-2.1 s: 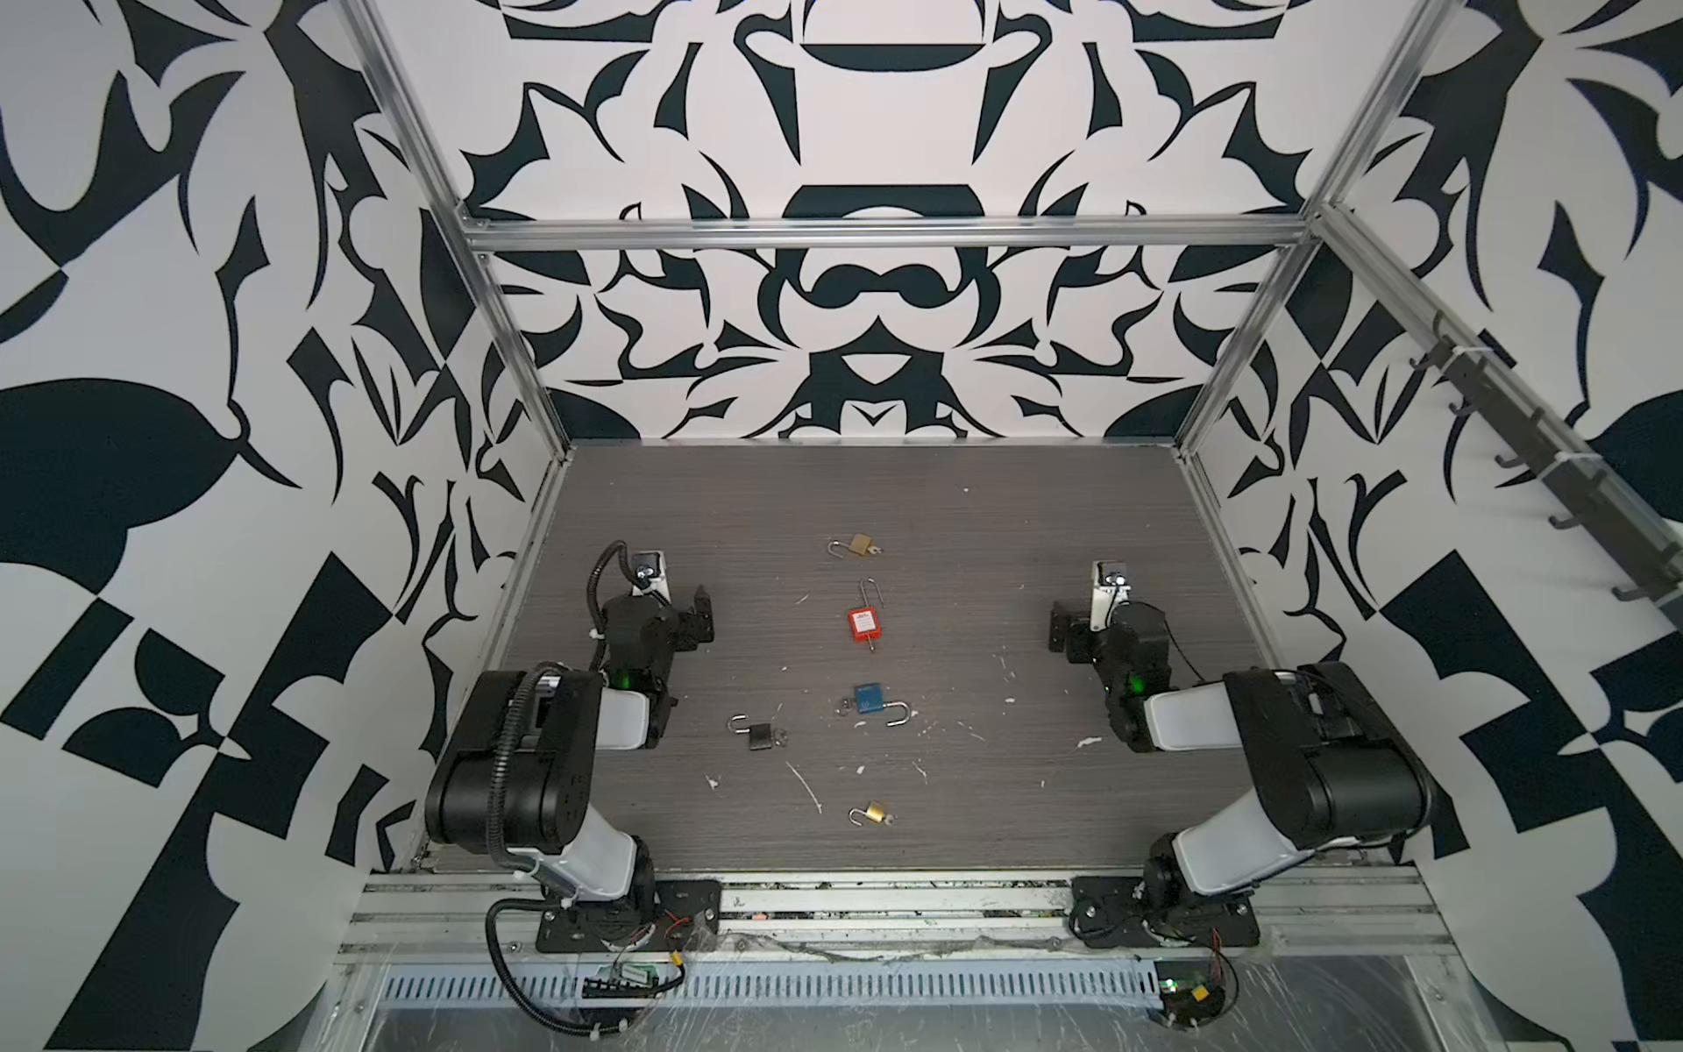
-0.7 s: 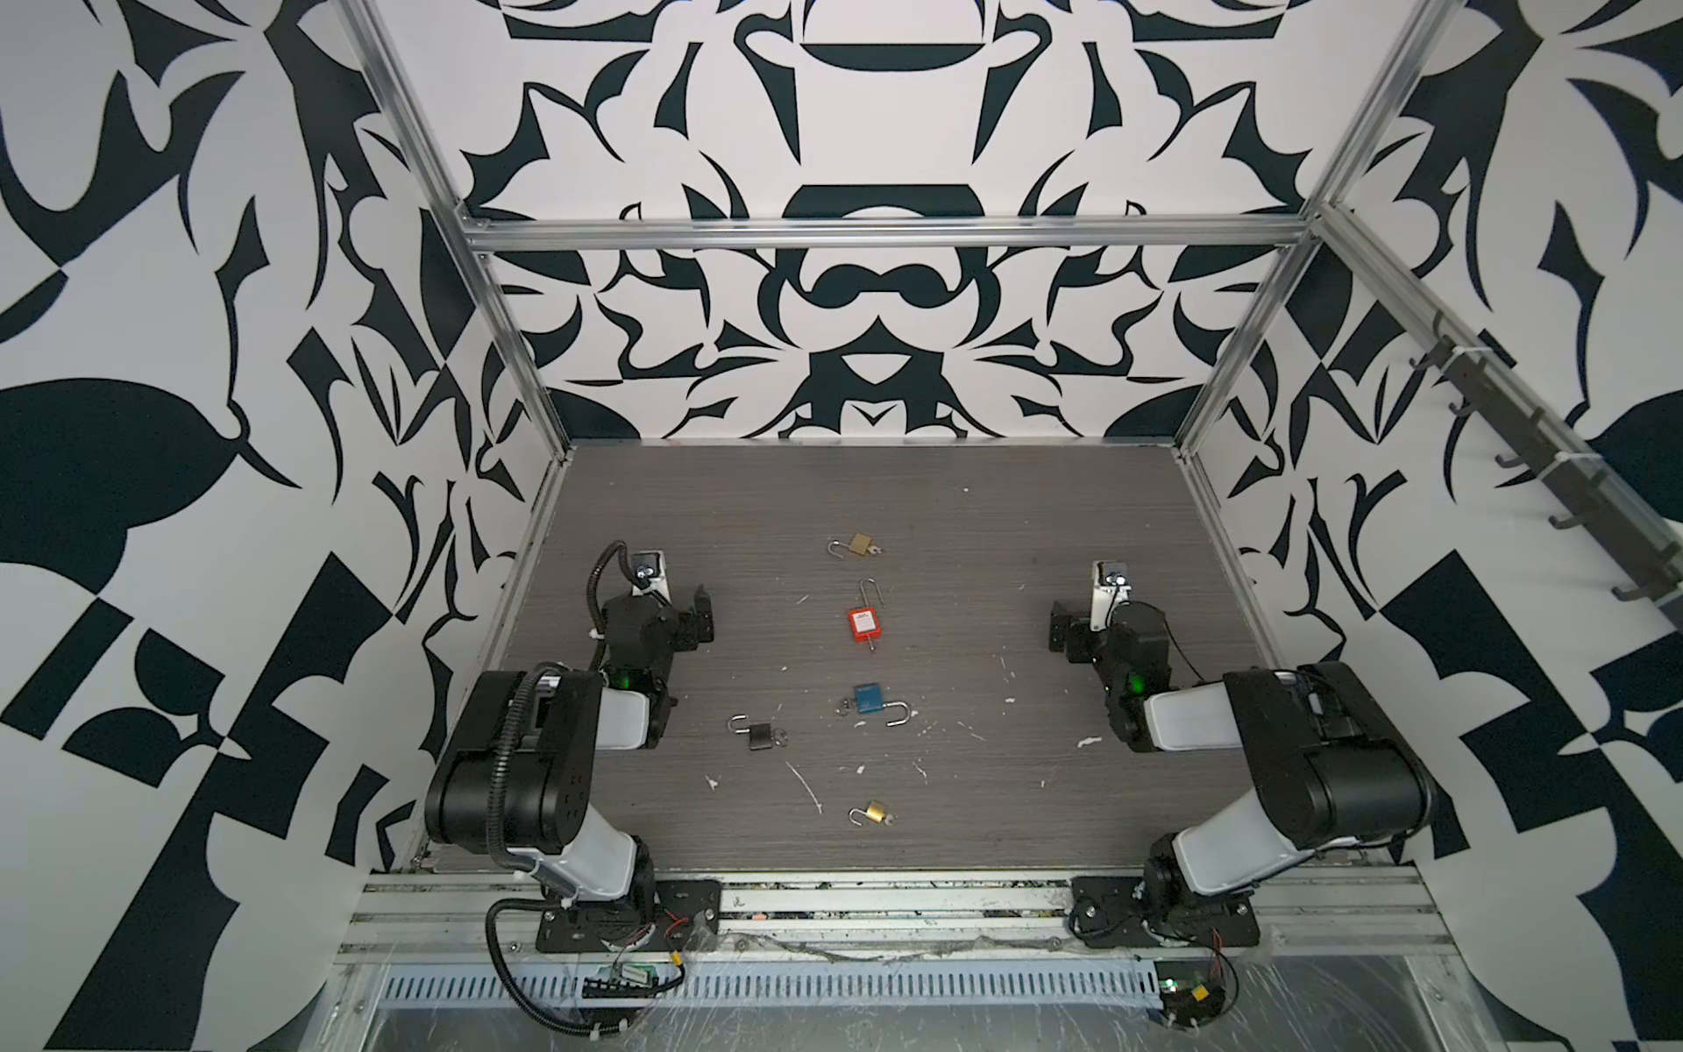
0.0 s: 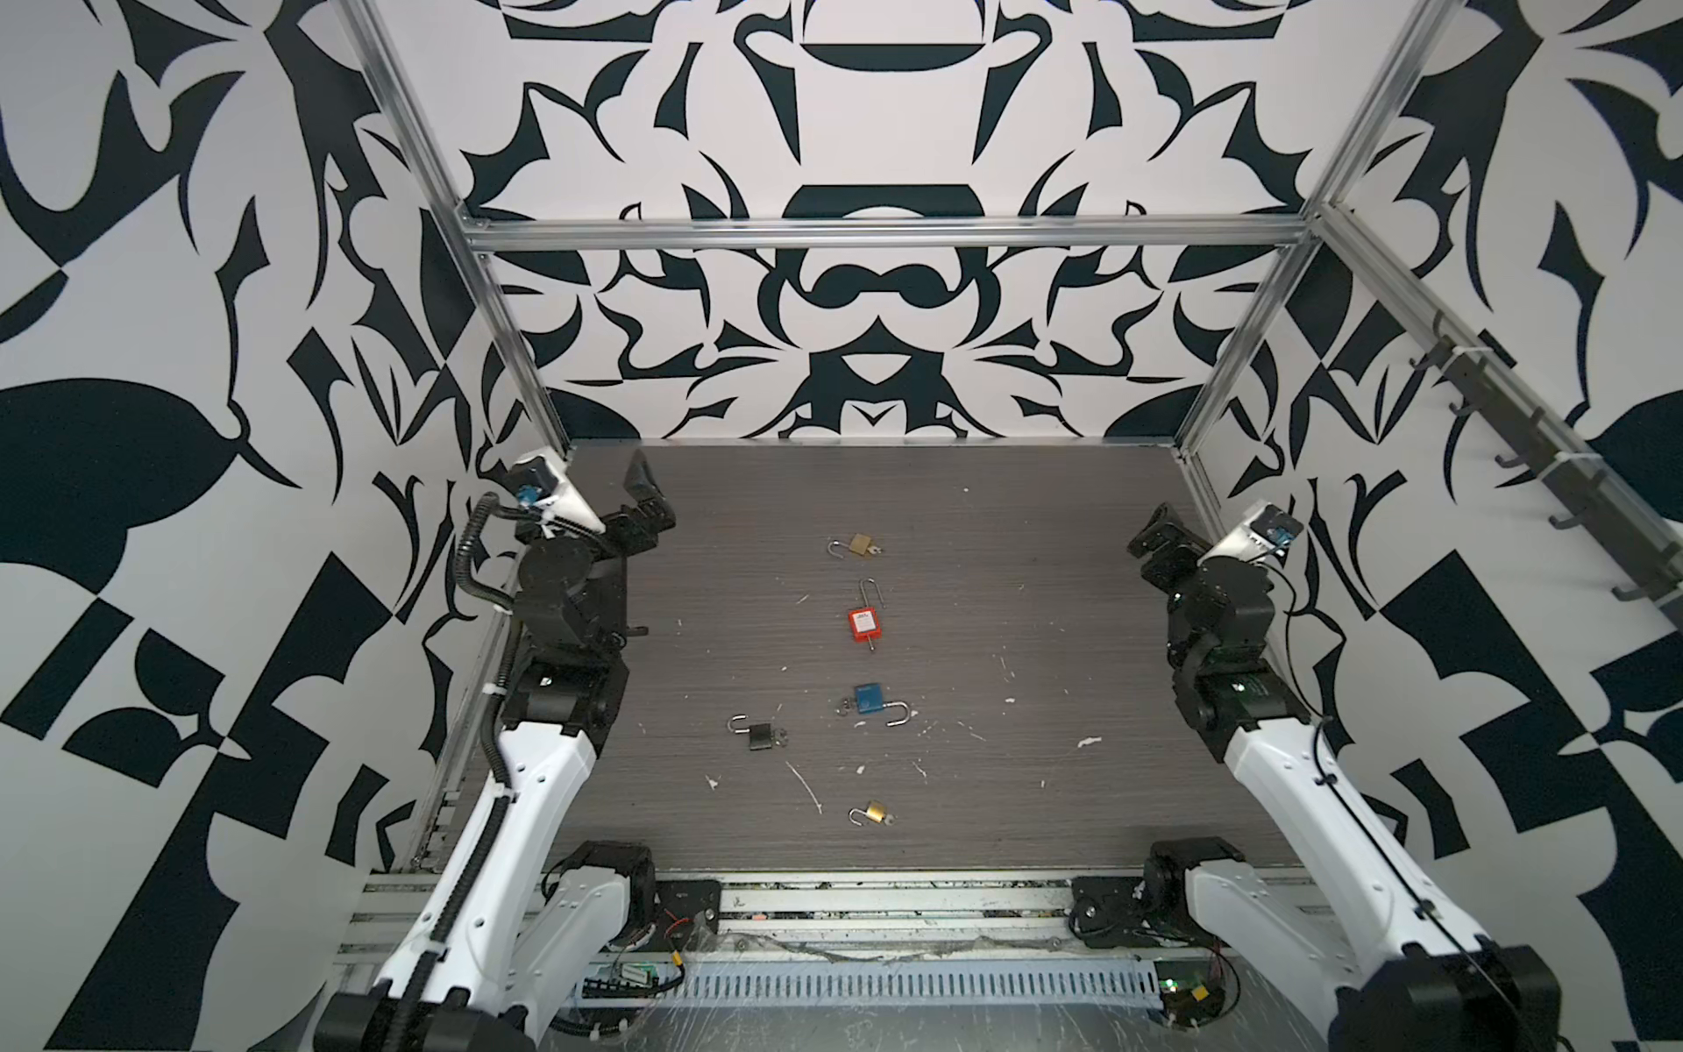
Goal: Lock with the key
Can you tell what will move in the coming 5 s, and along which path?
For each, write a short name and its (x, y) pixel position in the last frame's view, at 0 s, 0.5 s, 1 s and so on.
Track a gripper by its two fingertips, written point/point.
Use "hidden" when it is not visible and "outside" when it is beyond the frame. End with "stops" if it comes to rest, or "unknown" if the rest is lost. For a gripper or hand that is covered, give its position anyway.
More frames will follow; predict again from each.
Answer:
robot's left gripper: (560, 483)/(637, 455) (582, 559)/(636, 508) (701, 677)/(755, 624) (739, 775)/(782, 708) (762, 767)/(784, 711) (760, 765)/(772, 714) (761, 762)/(770, 725) (759, 760)/(766, 734) stops
robot's right gripper: (1164, 506)/(1228, 549) (1087, 521)/(1141, 545) (921, 616)/(973, 586) (861, 740)/(886, 669) (854, 767)/(873, 688) stops

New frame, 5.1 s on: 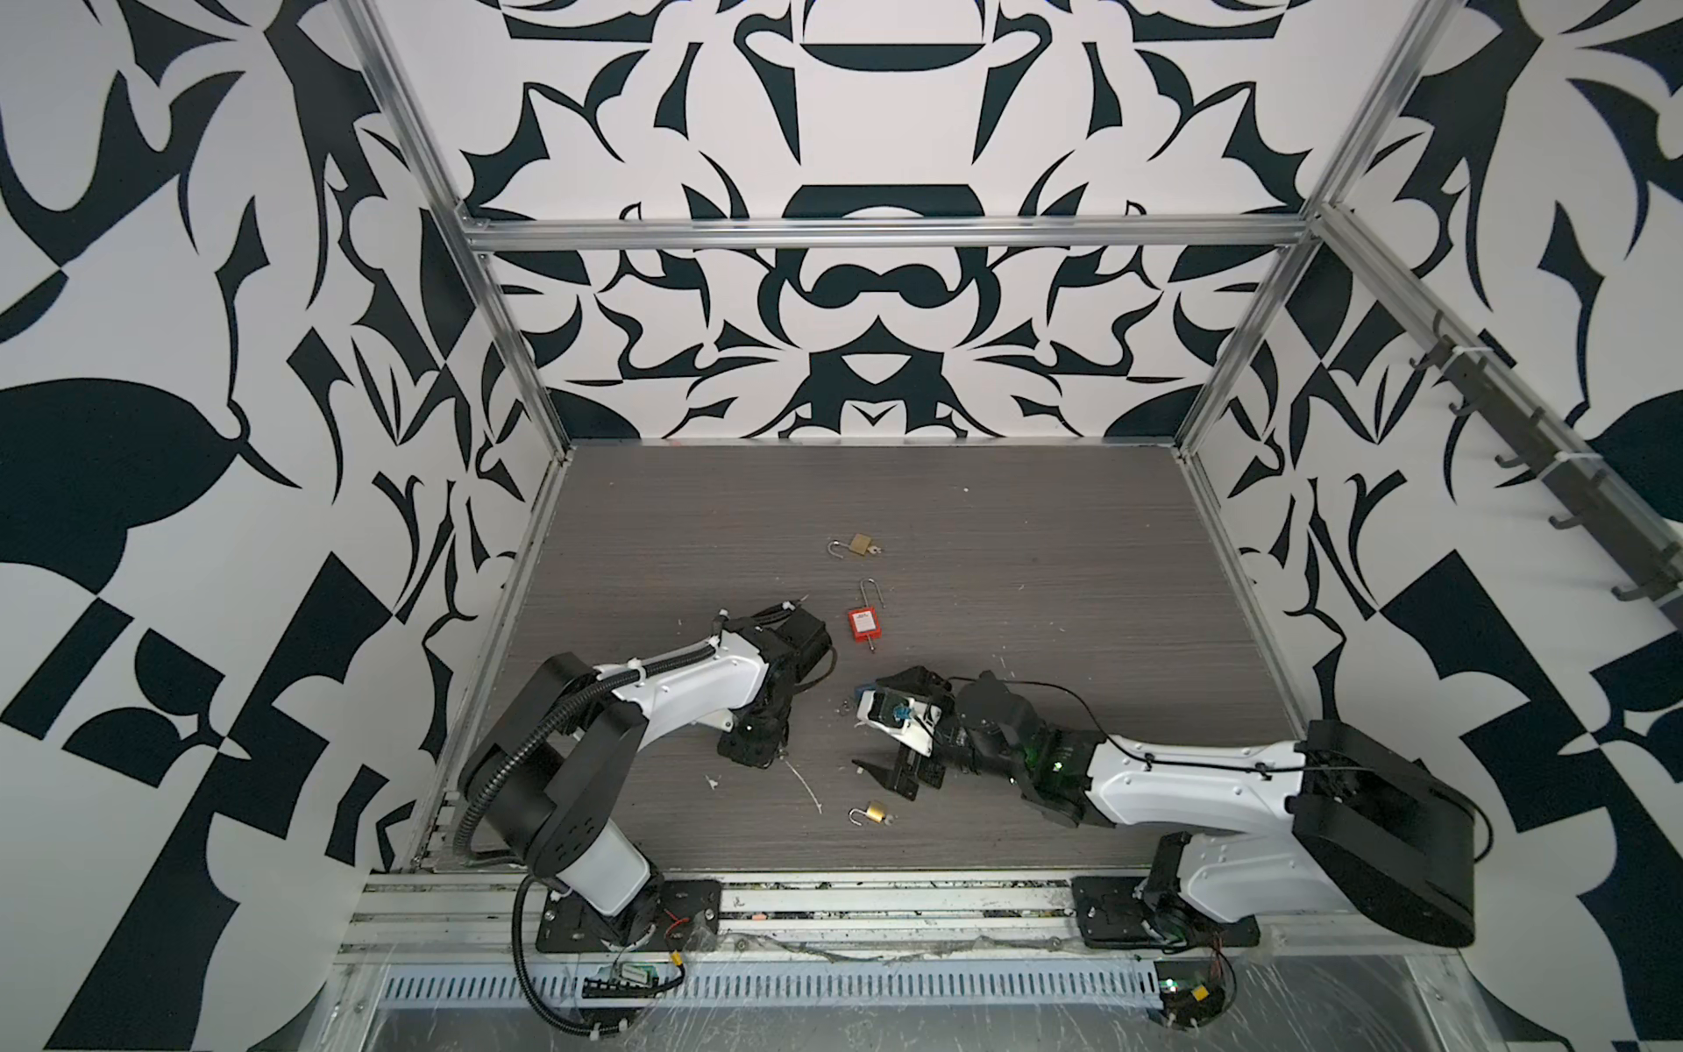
black padlock: hidden hidden (871, 609) (897, 634) (903, 636) (902, 646) stops
robot's left gripper: (750, 759)/(759, 737) (792, 611)/(813, 603) (873, 611)/(887, 626) (892, 624)/(899, 648) (897, 624)/(902, 649) (898, 634)/(902, 660) (884, 639)/(889, 664) stops
robot's right gripper: (856, 758)/(878, 683) (920, 600)/(986, 563) (955, 595)/(1009, 576) (928, 661)/(959, 626) (927, 639)/(960, 612) (932, 622)/(972, 600) (951, 599)/(992, 609) (922, 619)/(948, 632) (905, 628)/(924, 638) (901, 632)/(912, 638) (904, 635)/(906, 636)

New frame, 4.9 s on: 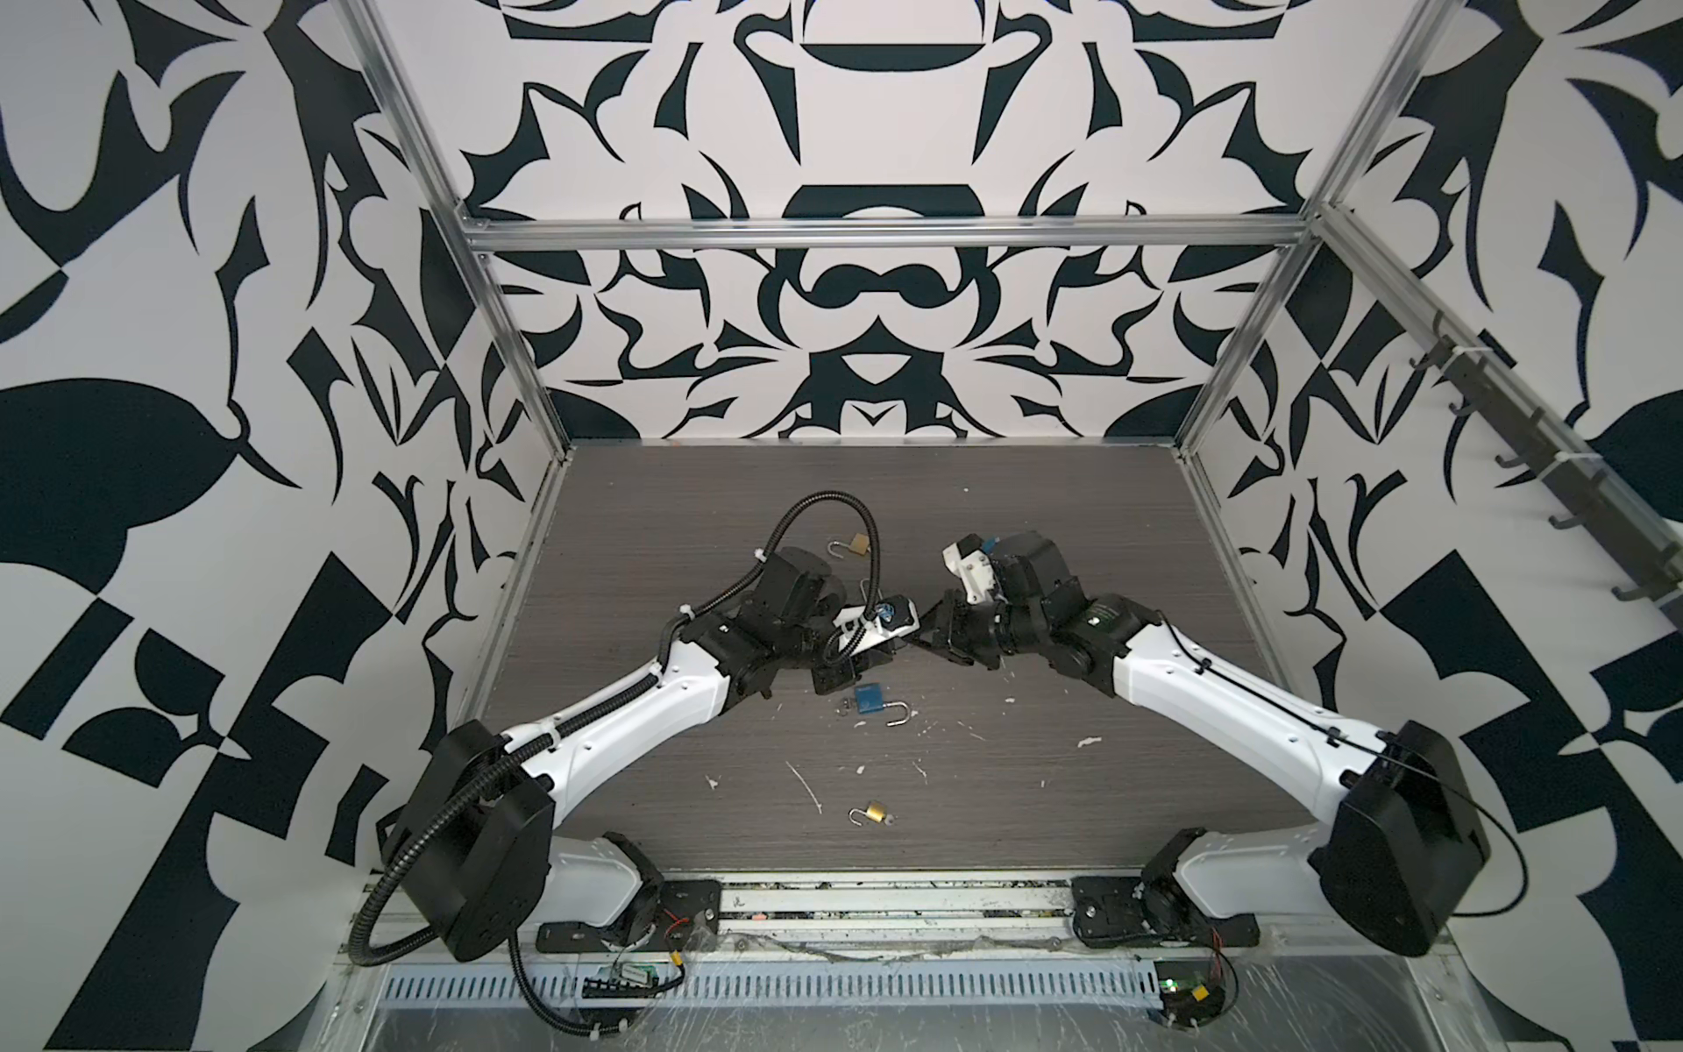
black padlock: (891, 647) (891, 647) (891, 647) (890, 642) (888, 636) (885, 629) hidden hidden (810, 613) stops
robot's left gripper: (884, 635)/(889, 659) (884, 636)/(890, 660) (885, 637)/(891, 661) (882, 632)/(889, 656) (879, 628)/(887, 650) (877, 620)/(886, 642) (881, 611)/(892, 632) (862, 613)/(878, 629) (820, 606)/(834, 595) (810, 627)/(817, 610) (813, 630)/(820, 613)
robot's right gripper: (903, 635)/(907, 637) (901, 636)/(903, 636) (899, 639)/(901, 639) (893, 636)/(895, 636) (888, 631)/(889, 632) (883, 625)/(884, 625) (892, 609)/(893, 610) (907, 584)/(931, 583) (910, 613)/(931, 602) (855, 633)/(873, 622) (836, 633)/(849, 627)

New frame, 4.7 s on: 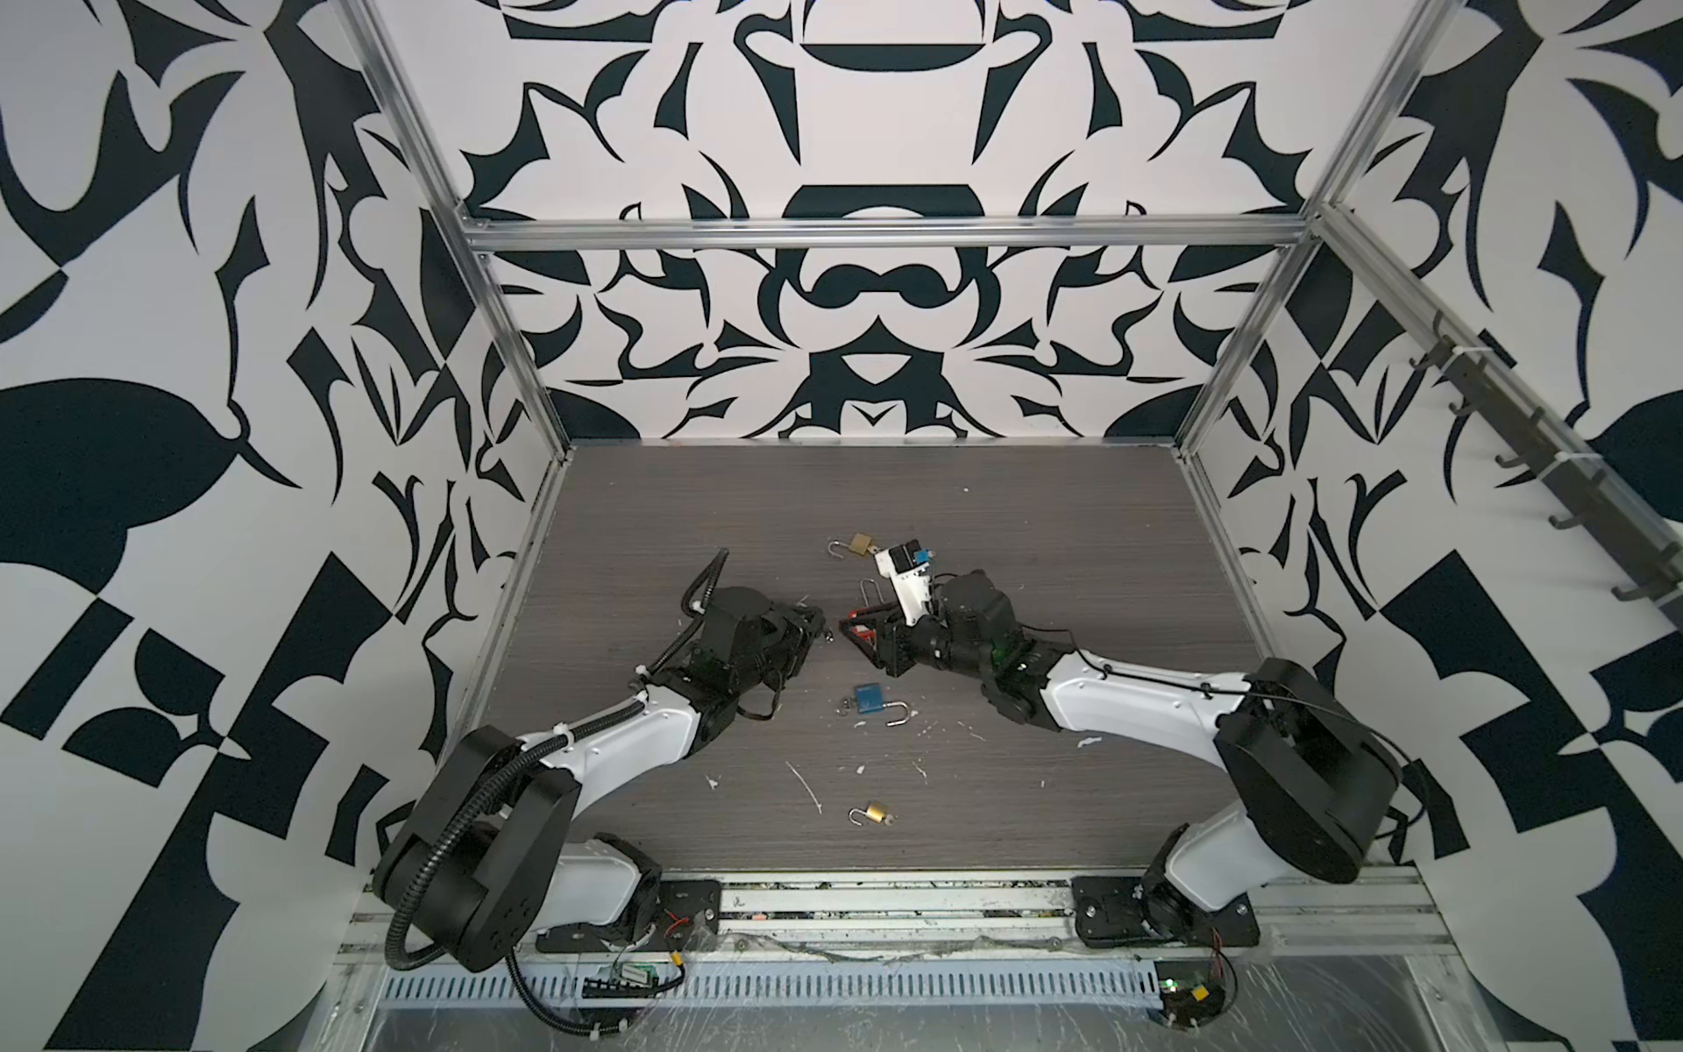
small silver key: (828, 631) (826, 631) (825, 631) (824, 631) (823, 632) (823, 634) (843, 652) (913, 626) (882, 659) (856, 681) (838, 692)
robot's left gripper: (812, 630)/(819, 613) (813, 631)/(820, 614) (812, 633)/(818, 615) (812, 633)/(819, 615) (812, 634)/(819, 616) (811, 635)/(818, 617) (755, 597)/(760, 578) (774, 578)/(792, 568) (789, 671)/(812, 670) (758, 721)/(780, 720) (748, 722)/(770, 720)
robot's right gripper: (840, 626)/(857, 617) (830, 636)/(839, 630) (823, 634)/(832, 629) (824, 632)/(834, 627) (823, 637)/(829, 634) (825, 634)/(826, 634) (843, 661)/(844, 661) (917, 624)/(918, 624) (901, 647)/(902, 647) (850, 695)/(851, 694) (833, 701)/(833, 701)

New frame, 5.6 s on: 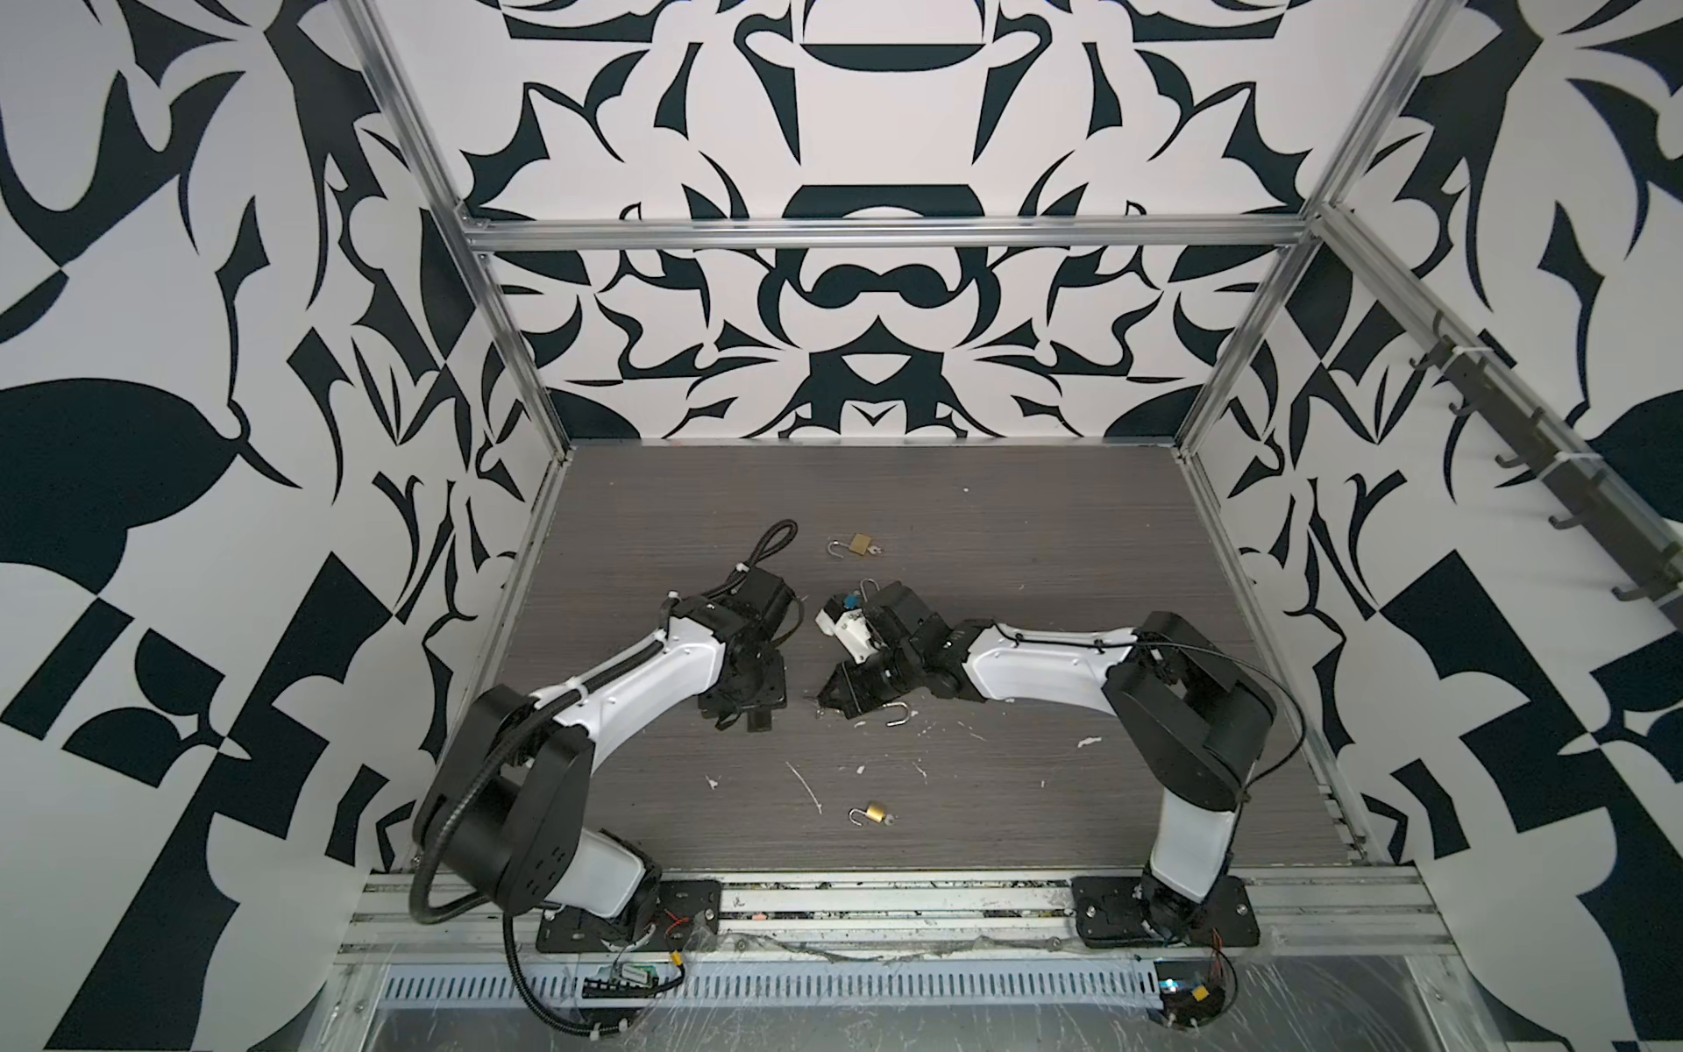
robot's left gripper: (727, 702)/(771, 697) (687, 664)/(743, 650) (687, 669)/(743, 654) (690, 667)/(745, 651) (712, 650)/(772, 640) (831, 642)/(870, 689) (861, 684)/(880, 727) (867, 691)/(879, 721) (862, 686)/(874, 718) stops
robot's right gripper: (820, 701)/(821, 701) (803, 707)/(804, 707) (791, 708)/(793, 707) (780, 718)/(792, 713) (829, 649)/(848, 642) (941, 639)/(975, 643) (968, 654)/(1012, 664) stops

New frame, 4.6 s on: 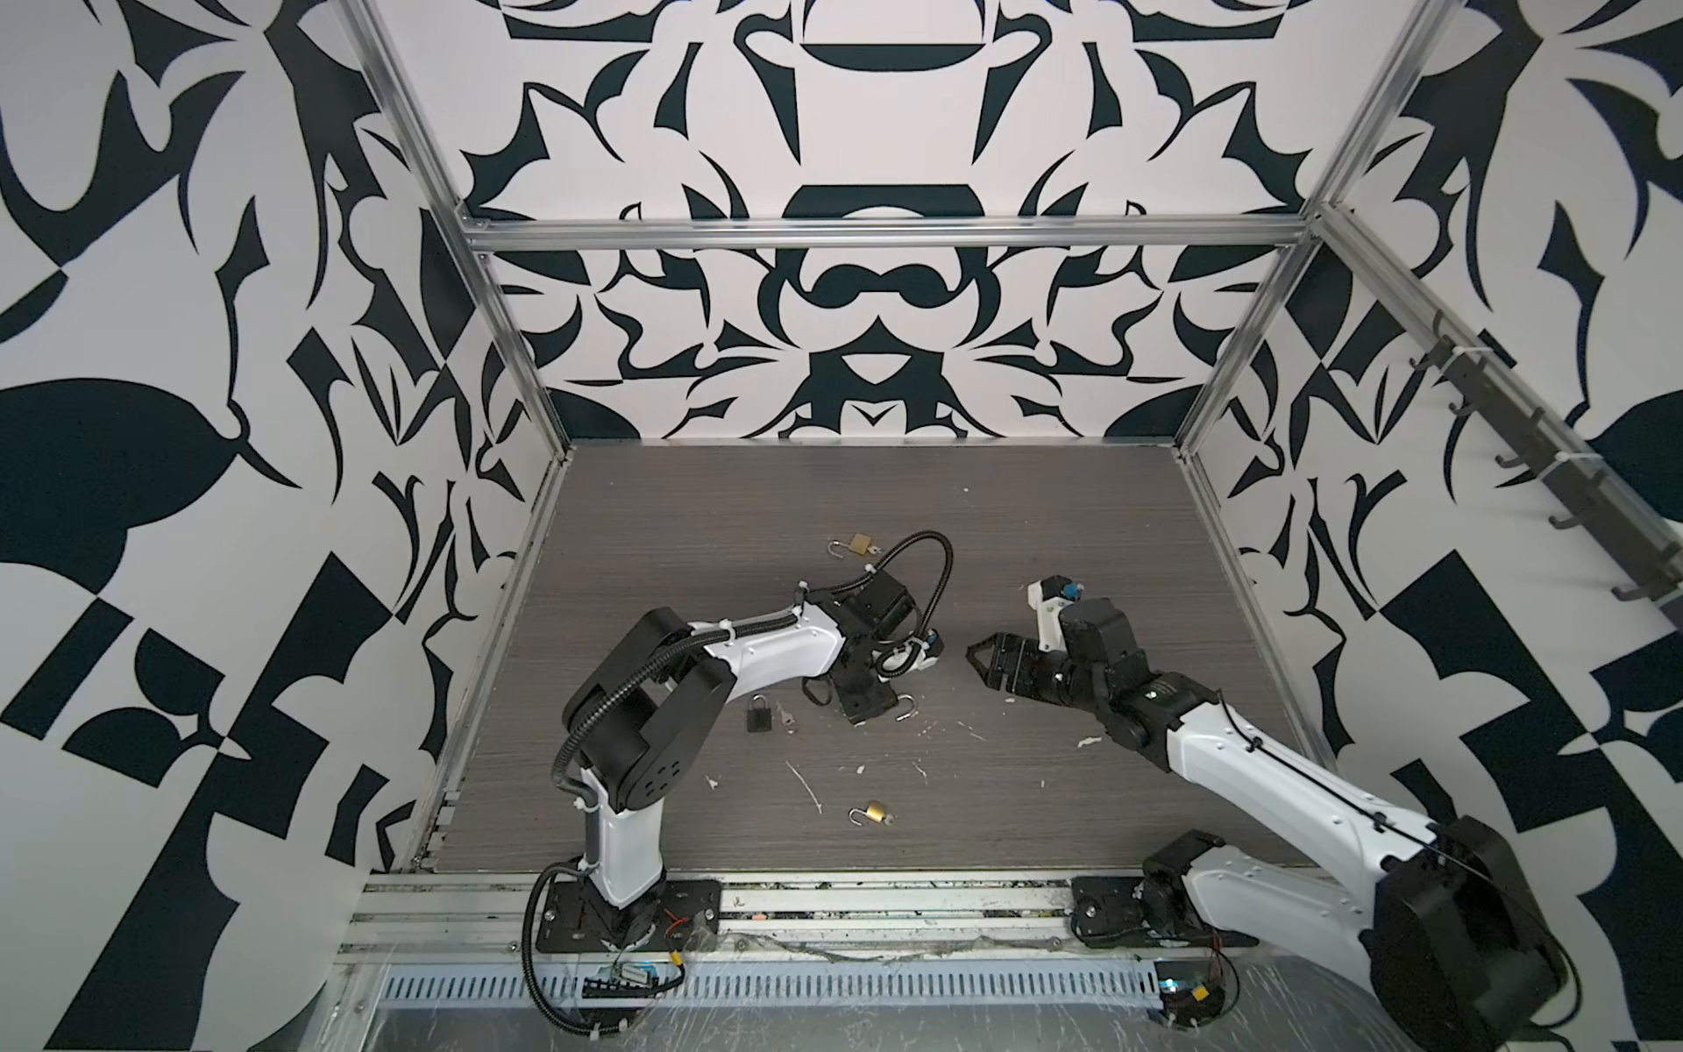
blue padlock: (878, 700) (878, 697) (891, 657) (891, 652) (891, 650) (890, 663) (875, 677) (863, 676) stops
robot's left gripper: (865, 679)/(879, 714) (868, 684)/(878, 706) (875, 651)/(887, 673) (876, 645)/(885, 667) (878, 644)/(887, 666) (883, 648)/(891, 672) (868, 665)/(871, 694) (864, 653)/(867, 682) stops
robot's right gripper: (969, 652)/(1013, 664) (969, 653)/(1012, 664) (957, 629)/(990, 628) (911, 655)/(933, 645) (913, 659)/(929, 651) (915, 642)/(940, 635) (931, 639)/(959, 638) (899, 654)/(915, 659) (895, 658)/(899, 660) stops

